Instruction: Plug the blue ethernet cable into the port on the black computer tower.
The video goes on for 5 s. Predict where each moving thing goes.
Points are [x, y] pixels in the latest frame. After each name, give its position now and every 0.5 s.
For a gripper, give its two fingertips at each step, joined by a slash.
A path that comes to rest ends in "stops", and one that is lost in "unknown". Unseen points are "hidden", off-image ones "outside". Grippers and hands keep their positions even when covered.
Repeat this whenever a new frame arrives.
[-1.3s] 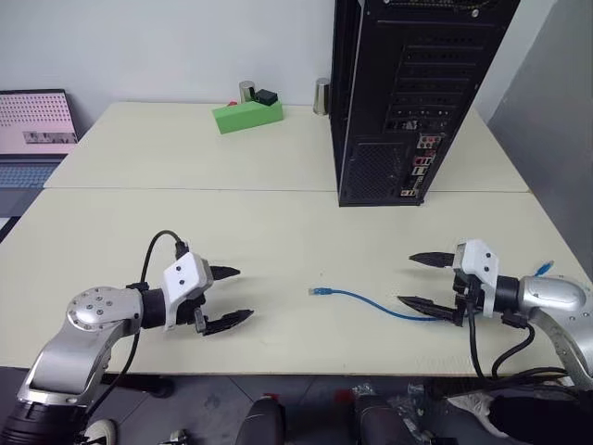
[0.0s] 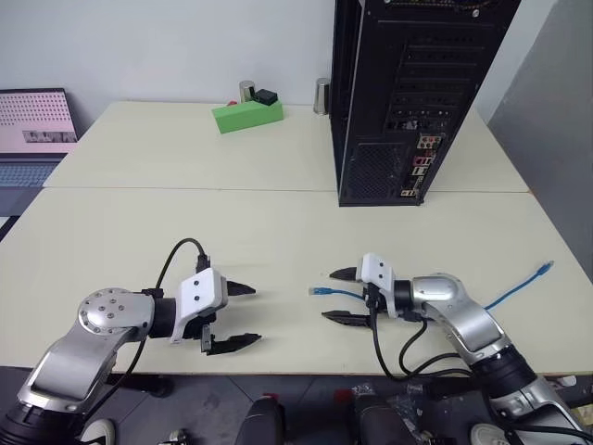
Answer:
left gripper: [256, 291]/[261, 337] [270, 281]/[274, 325] [285, 270]/[289, 311] [303, 268]/[305, 307] [312, 279]/[312, 300] [317, 284]/[315, 292] [321, 278]/[318, 287] [325, 272]/[322, 281] [327, 266]/[324, 278] [321, 258]/[321, 278] [316, 249]/[319, 278]
right gripper: [329, 275]/[322, 314] [327, 280]/[322, 307] [325, 286]/[324, 301] [322, 289]/[323, 296] [322, 288]/[322, 295] [322, 286]/[322, 294] [327, 279]/[322, 292] [331, 273]/[322, 291] [334, 267]/[323, 287] [335, 265]/[327, 277] [335, 262]/[332, 267]

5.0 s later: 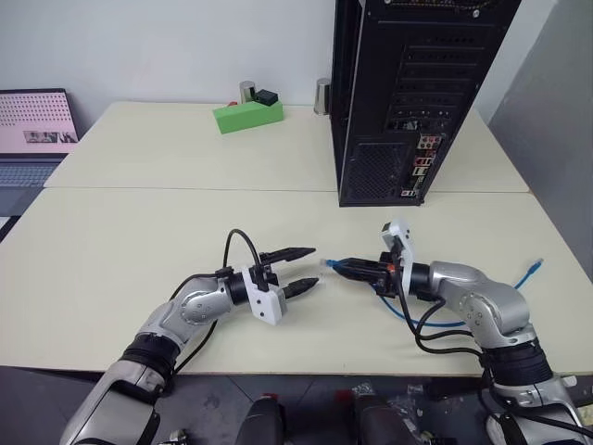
blue ethernet cable: [439, 322] [466, 302] [465, 282] [462, 277] [460, 276] [459, 276] [459, 275] [459, 275] [460, 275] [458, 274] [454, 272]
left gripper: [316, 249]/[319, 278] [320, 207]/[341, 242] [330, 178]/[358, 211] [336, 173]/[366, 205] [338, 173]/[368, 204] [338, 174]/[368, 204] [337, 175]/[367, 205] [337, 176]/[367, 205] [337, 178]/[368, 206] stops
right gripper: [335, 262]/[332, 267] [398, 215]/[394, 220] [424, 175]/[418, 182] [429, 163]/[423, 169] [428, 162]/[422, 169] [427, 163]/[421, 170] [427, 163]/[420, 170] [426, 163]/[420, 170] [426, 162]/[420, 170] [427, 159]/[417, 169] [426, 155]/[412, 167]

